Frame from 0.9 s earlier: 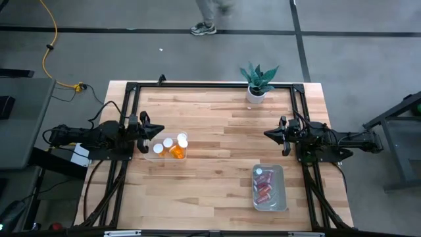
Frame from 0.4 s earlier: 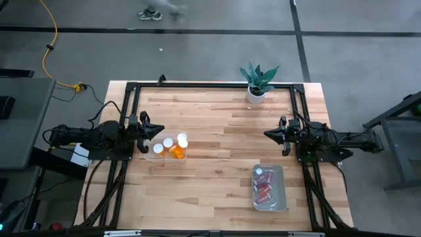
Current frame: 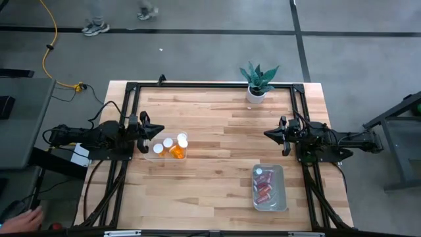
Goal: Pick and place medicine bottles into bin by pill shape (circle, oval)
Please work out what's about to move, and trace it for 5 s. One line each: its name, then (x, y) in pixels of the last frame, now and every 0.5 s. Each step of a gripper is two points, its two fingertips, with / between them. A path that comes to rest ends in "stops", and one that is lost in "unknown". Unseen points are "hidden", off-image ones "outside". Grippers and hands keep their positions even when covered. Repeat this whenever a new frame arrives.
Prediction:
robot's left gripper: (165, 128)/(165, 128) (165, 128)/(165, 128) (165, 128)/(165, 128) (165, 128)/(165, 128) (165, 128)/(165, 128) (165, 128)/(165, 128) (165, 128)/(165, 128) (165, 128)/(165, 128) (165, 128)/(165, 128) (166, 132)/(166, 132) (165, 142)/(165, 142)

